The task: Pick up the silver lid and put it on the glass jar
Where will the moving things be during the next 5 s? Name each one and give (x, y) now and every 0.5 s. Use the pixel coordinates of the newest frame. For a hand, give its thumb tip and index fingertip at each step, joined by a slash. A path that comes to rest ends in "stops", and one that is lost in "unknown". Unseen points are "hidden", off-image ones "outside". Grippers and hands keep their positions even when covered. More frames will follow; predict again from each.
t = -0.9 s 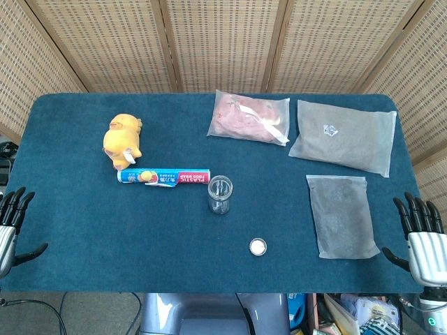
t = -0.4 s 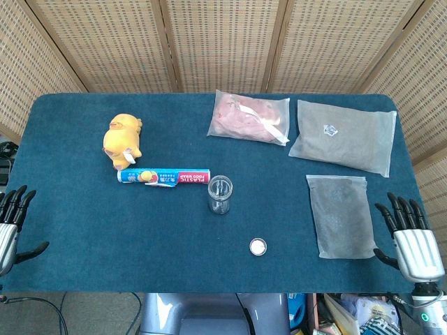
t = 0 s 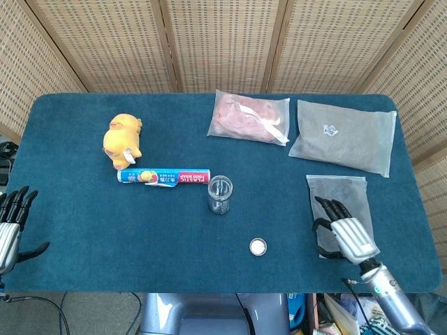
silver lid: (258, 246) (258, 246) (258, 246) (258, 246) (258, 246) (257, 246) (274, 229) (297, 188) (262, 178) (235, 178) (229, 183)
left robot hand: (50, 243)/(38, 191) (50, 242)/(38, 190) (49, 241)/(38, 189) (48, 240)/(36, 188) (48, 239)/(36, 187) (48, 239)/(36, 187) (48, 238)/(34, 186) (45, 236)/(31, 184) (45, 235)/(30, 182) (43, 233)/(28, 181) (42, 233)/(25, 181)
right robot hand: (318, 248)/(314, 230) (283, 251)/(278, 237) (262, 252)/(258, 240) (258, 252)/(254, 241) (257, 250)/(255, 244) (255, 248)/(256, 244) (274, 230)/(274, 226) (298, 188)/(298, 184) (263, 178)/(262, 174) (235, 178)/(235, 174) (228, 184)/(228, 179)

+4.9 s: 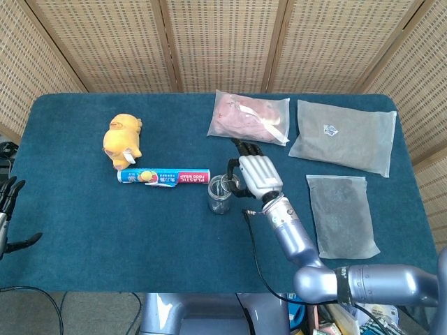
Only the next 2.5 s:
silver lid: (230, 183) (226, 185) (221, 186) stops
left robot hand: (42, 233)/(25, 181) (41, 232)/(24, 180) (40, 232)/(24, 180) (43, 234)/(27, 182) (45, 236)/(30, 184) (47, 237)/(34, 186)
right robot hand: (230, 183)/(230, 179) (223, 186)/(223, 181) (220, 186)/(220, 182) (253, 193)/(254, 173) (287, 200)/(287, 164) (320, 207)/(321, 155)

